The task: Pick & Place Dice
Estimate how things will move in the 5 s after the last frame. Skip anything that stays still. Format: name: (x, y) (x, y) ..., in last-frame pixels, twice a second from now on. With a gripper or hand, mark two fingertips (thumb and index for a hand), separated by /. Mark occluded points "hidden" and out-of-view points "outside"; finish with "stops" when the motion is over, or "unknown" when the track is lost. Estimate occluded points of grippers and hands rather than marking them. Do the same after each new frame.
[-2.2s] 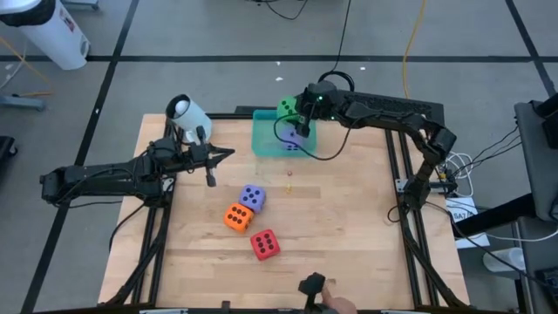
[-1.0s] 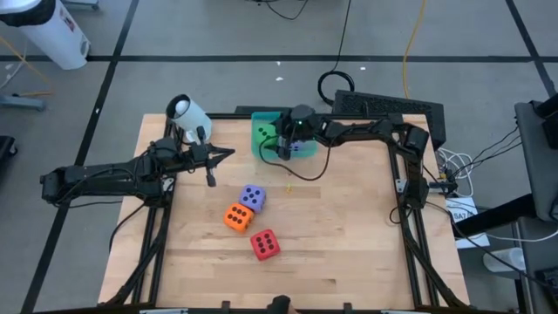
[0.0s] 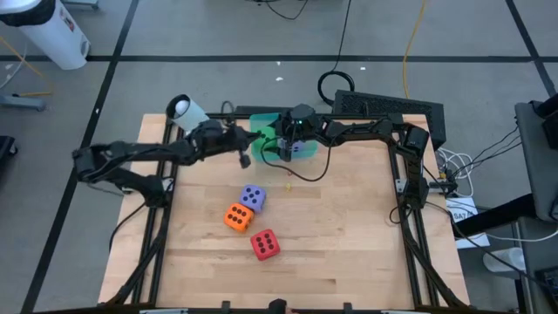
robot's left gripper: (262, 135)/(262, 135) (265, 134)/(265, 134) (259, 133)/(260, 133) (238, 135)/(238, 135) (239, 141)/(239, 141) (240, 141)/(240, 141) (241, 140)/(241, 140) (241, 139)/(241, 139) (247, 141)/(247, 141) (242, 169)/(242, 169) (242, 179)/(243, 187)
robot's right gripper: (265, 148)/(266, 127) (264, 146)/(265, 126) (272, 136)/(275, 116) (311, 124)/(313, 121) (327, 134)/(327, 134) (320, 136)/(320, 136) (311, 146)/(311, 146) (317, 142)/(317, 142) (312, 146)/(312, 146) (319, 140)/(319, 140) (320, 142)/(320, 142)

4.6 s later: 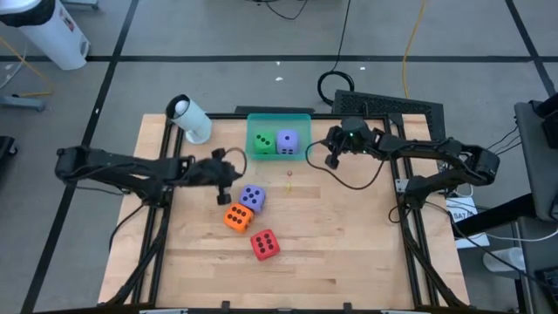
purple die: (252, 198) (252, 198) (252, 198) (252, 197) (252, 197) (252, 192) (257, 162) (263, 121) (260, 122) (262, 127) (263, 128)
robot's left gripper: (242, 175)/(242, 176) (242, 178)/(243, 189) (254, 179)/(250, 202) (255, 181)/(250, 203) (257, 184)/(251, 204) (259, 184)/(251, 204) (260, 146)/(257, 168) (258, 108)/(262, 131) (259, 114)/(262, 135) stops

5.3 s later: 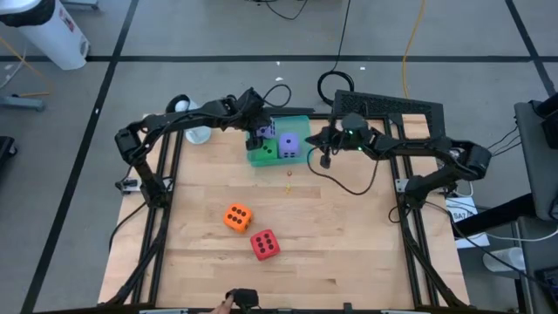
robot's left gripper: (262, 116)/(264, 137) (264, 118)/(265, 139) (268, 121)/(268, 142) (266, 119)/(267, 141) (268, 120)/(268, 141) (264, 118)/(264, 139) (253, 121)/(253, 141) (246, 142)/(246, 146) (237, 148)/(237, 148) (238, 156)/(237, 158) (236, 166)/(236, 178)
robot's right gripper: (305, 138)/(305, 138) (276, 129)/(276, 129) (272, 131)/(272, 131) (272, 129)/(272, 129) (268, 130)/(268, 130) (271, 129)/(271, 129) (303, 132)/(303, 132) (318, 140)/(318, 140) stops

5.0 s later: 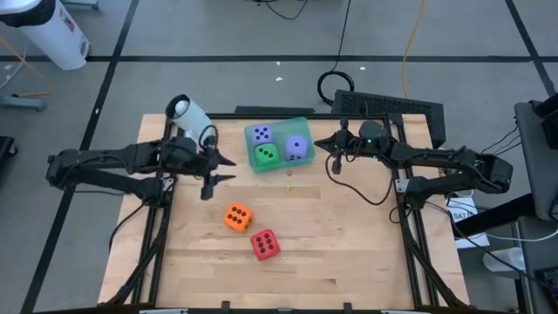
orange die: (238, 217) (238, 217) (238, 217) (238, 217) (238, 217) (237, 217) (239, 218) (241, 218) (243, 218) (242, 215) (252, 190)
robot's left gripper: (236, 166)/(236, 178) (244, 185)/(240, 209) (244, 200)/(236, 223) (241, 203)/(233, 225) (241, 203)/(232, 225) (241, 202)/(231, 224) (241, 205)/(231, 226) (243, 206)/(233, 227) (245, 204)/(235, 225) (246, 206)/(237, 227) (251, 187)/(243, 209)

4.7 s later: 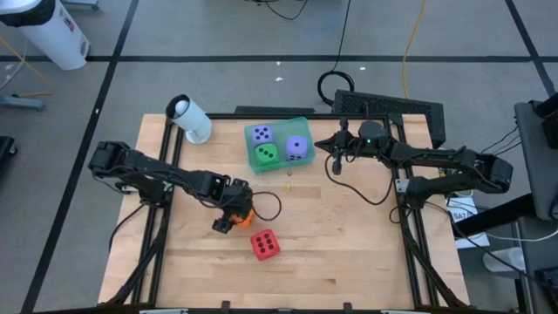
green die: (267, 154) (267, 154) (267, 154) (267, 154) (266, 156) (265, 156) (266, 156) (266, 157) (265, 158) (265, 160) (265, 170)
purple die: (296, 147) (296, 147) (296, 147) (296, 147) (297, 147) (297, 147) (298, 148) (298, 149) (299, 154) (299, 156) (300, 166)
purple die: (261, 135) (261, 135) (261, 135) (261, 135) (259, 137) (257, 138) (257, 139) (257, 139) (258, 141) (258, 142) (259, 150)
orange die: (241, 214) (260, 174) (280, 120) (279, 122) (276, 125) (275, 125) (277, 130) (277, 132) (280, 136) (281, 136) (282, 151)
teal plastic container: (279, 145) (279, 145) (279, 145) (279, 145) (279, 145) (279, 145) (279, 145) (280, 146) (280, 149) (280, 151) (281, 161)
hand on the left: outside outside outside (245, 309)/(246, 293) (242, 309)/(242, 294) (241, 310)/(242, 296) (245, 311)/(247, 296) (247, 311)/(251, 297) (252, 312)/(257, 301) stops
robot's left gripper: (246, 201)/(237, 223) (259, 160)/(257, 184) (275, 109)/(280, 133) (276, 114)/(281, 134) (272, 117)/(277, 136) (275, 117)/(279, 137) (276, 122)/(279, 142) (277, 122)/(279, 142) (282, 127)/(282, 148) (284, 124)/(284, 145) (287, 121)/(287, 142)
robot's right gripper: (315, 142)/(315, 142) (315, 142)/(315, 142) (315, 143)/(315, 143) (315, 143)/(315, 143) (315, 143)/(315, 143) (315, 143)/(315, 142) (310, 141)/(310, 141) (286, 129)/(286, 129) (281, 131)/(281, 131) (282, 132)/(282, 132) (283, 135)/(283, 135)

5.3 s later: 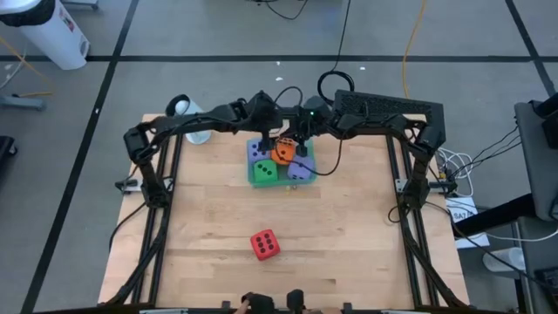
robot's left gripper: (276, 115)/(278, 136) (258, 128)/(261, 142) (247, 150)/(248, 151) (240, 160)/(240, 160) (238, 163)/(238, 164) (244, 164)/(244, 164) (245, 164)/(245, 164) (245, 162)/(245, 163) (243, 160)/(243, 160) (243, 155)/(243, 155) (250, 156)/(250, 156)
robot's right gripper: (280, 134)/(280, 134) (284, 136)/(284, 136) (285, 139)/(285, 139) (285, 141)/(285, 141) (285, 137)/(285, 137) (280, 143)/(280, 143) (276, 156)/(276, 156) (281, 142)/(281, 142) (298, 141)/(298, 141) (296, 146)/(296, 146) (292, 145)/(292, 145)

